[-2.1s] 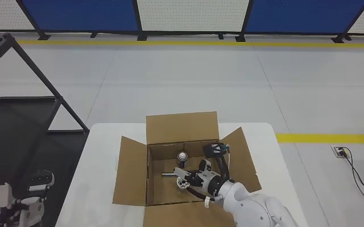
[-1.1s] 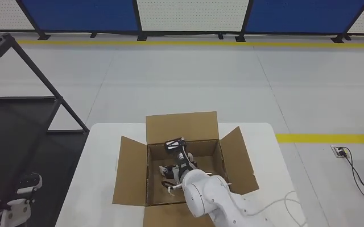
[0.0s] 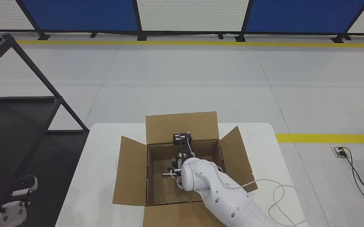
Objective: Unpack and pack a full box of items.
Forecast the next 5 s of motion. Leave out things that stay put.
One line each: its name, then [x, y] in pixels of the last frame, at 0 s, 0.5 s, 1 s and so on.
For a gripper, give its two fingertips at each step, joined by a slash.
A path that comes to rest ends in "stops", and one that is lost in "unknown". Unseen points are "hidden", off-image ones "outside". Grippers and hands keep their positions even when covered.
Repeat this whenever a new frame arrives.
blue spray can: [182, 159] [181, 159] [190, 165] [217, 154] [244, 144] [268, 140] [281, 162] [286, 176] [277, 178] stops
robot's left gripper: [27, 177]/outside [27, 177]/outside [27, 177]/outside [27, 176]/outside [27, 177]/outside [27, 177]/outside [27, 176]/outside [28, 176]/outside [38, 176]/outside stops
robot's right gripper: [169, 160]/[193, 157] [175, 156]/[184, 155] [184, 163]/[196, 159] [229, 149]/[240, 148] [234, 150]/[245, 150] [272, 135]/[282, 137] [290, 164]/[302, 166] [284, 173]/[296, 174] [272, 178]/[282, 178] [272, 177]/[282, 178] [267, 175]/[289, 178]

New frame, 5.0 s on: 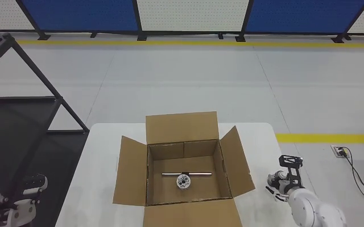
silver cylindrical part with holes: [183, 182] [183, 182] [183, 182] [183, 182] [183, 182] [183, 182] [183, 182] [183, 182] [183, 182] [183, 181] [197, 168]
robot's right gripper: [267, 175]/[289, 178] [281, 163]/[322, 171] [253, 153]/[294, 132] [228, 160]/[266, 131] [190, 175]/[217, 133] [173, 185]/[194, 150] [175, 193]/[195, 158] [171, 191]/[189, 161] [174, 194]/[192, 166] [176, 188]/[185, 173] [181, 175]/[190, 160]

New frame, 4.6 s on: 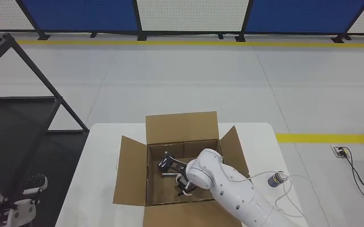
silver cylindrical part with holes: [183, 180] [201, 165] [220, 150] [265, 173] [264, 195] [257, 192] [258, 194] stops
robot's right gripper: [176, 185]/[184, 173] [184, 177]/[194, 161] [212, 157]/[228, 142] [267, 169]/[283, 161] [256, 197]/[269, 190] [250, 192]/[262, 186] [251, 195]/[264, 189] [252, 195]/[265, 189] [251, 195]/[265, 190] [246, 198]/[270, 189] [250, 192]/[282, 182]

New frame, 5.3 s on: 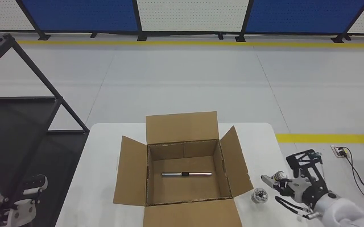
robot's right gripper: [260, 178]/[296, 166] [222, 183]/[247, 138] [173, 177]/[188, 137] [170, 183]/[182, 142] [177, 183]/[179, 145] [180, 186]/[184, 153] [182, 190]/[186, 158] [182, 193]/[185, 161] [181, 183]/[182, 169] [182, 182]/[184, 169] [184, 180]/[186, 170]

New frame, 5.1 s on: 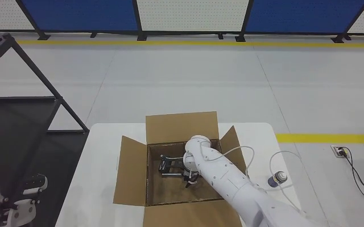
metal rod with black band: [187, 174] [186, 174] [186, 168] [184, 160] [184, 164] [183, 169] [187, 161] [242, 143] [298, 169] [299, 198] [292, 204]
robot's right gripper: [184, 180]/[186, 171] [186, 179]/[187, 175] [181, 168]/[181, 167] [176, 159]/[177, 157] [179, 172]/[179, 170] [178, 170]/[179, 168] [168, 162]/[169, 159] [239, 136]/[241, 133] [297, 177]/[299, 175] [295, 199]/[297, 197] [281, 206]/[283, 205]

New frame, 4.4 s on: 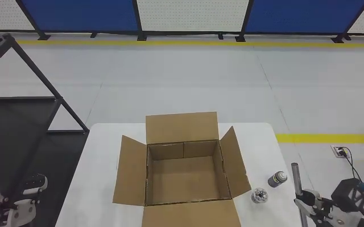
metal rod with black band: [300, 197] [293, 203] [286, 209] [286, 213] [289, 216] [287, 216] [285, 216] [284, 217] stops
robot's right gripper: [295, 199]/[297, 197] [285, 204]/[286, 203] [281, 215]/[283, 214] [281, 217]/[282, 216] [289, 221]/[291, 220] [288, 221]/[290, 221] [286, 221]/[290, 220] [283, 222]/[292, 219] [277, 206]/[303, 199] [282, 200]/[299, 184] [279, 206]/[300, 187]

